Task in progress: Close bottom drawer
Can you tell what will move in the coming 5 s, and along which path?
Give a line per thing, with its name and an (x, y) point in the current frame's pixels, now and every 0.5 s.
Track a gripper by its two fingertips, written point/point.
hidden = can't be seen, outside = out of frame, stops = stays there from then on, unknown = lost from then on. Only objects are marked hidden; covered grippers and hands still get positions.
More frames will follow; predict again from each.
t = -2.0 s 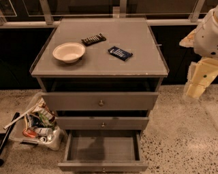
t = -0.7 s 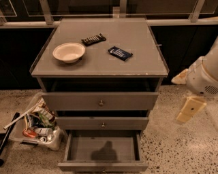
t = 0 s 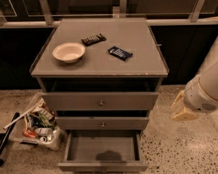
robot gripper with yellow fingers: (171, 107)/(171, 117) (167, 112)/(167, 120) (158, 124)/(157, 133) (153, 131)/(153, 137) (149, 137)/(149, 142) (140, 145)/(140, 149) (131, 152)/(131, 155) (130, 154)/(130, 157) (133, 153)/(133, 156) (132, 153)/(132, 156) (132, 156)/(131, 159)

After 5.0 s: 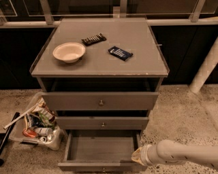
gray bottom drawer: (103, 151) (103, 151) (103, 151) (103, 151) (103, 151) (103, 151) (103, 151) (103, 150) (103, 150) (103, 145) (103, 140)
robot gripper with yellow fingers: (132, 156)/(131, 159) (133, 160)/(133, 163) (132, 164)/(131, 167) (129, 168)/(129, 171) (127, 170)/(127, 173) (125, 170)/(124, 173) (125, 170)/(124, 173) (124, 169)/(124, 173) (124, 168)/(126, 173) (120, 160)/(122, 165) (117, 153)/(117, 156)

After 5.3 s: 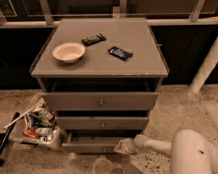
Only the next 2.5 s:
gray bottom drawer: (103, 137) (103, 134) (103, 133) (103, 133) (103, 132) (103, 130)
robot gripper with yellow fingers: (115, 147)/(114, 150) (117, 144)/(116, 147) (118, 143)/(117, 146) (118, 143)/(117, 146) (120, 140)/(118, 154) (122, 137)/(120, 162)

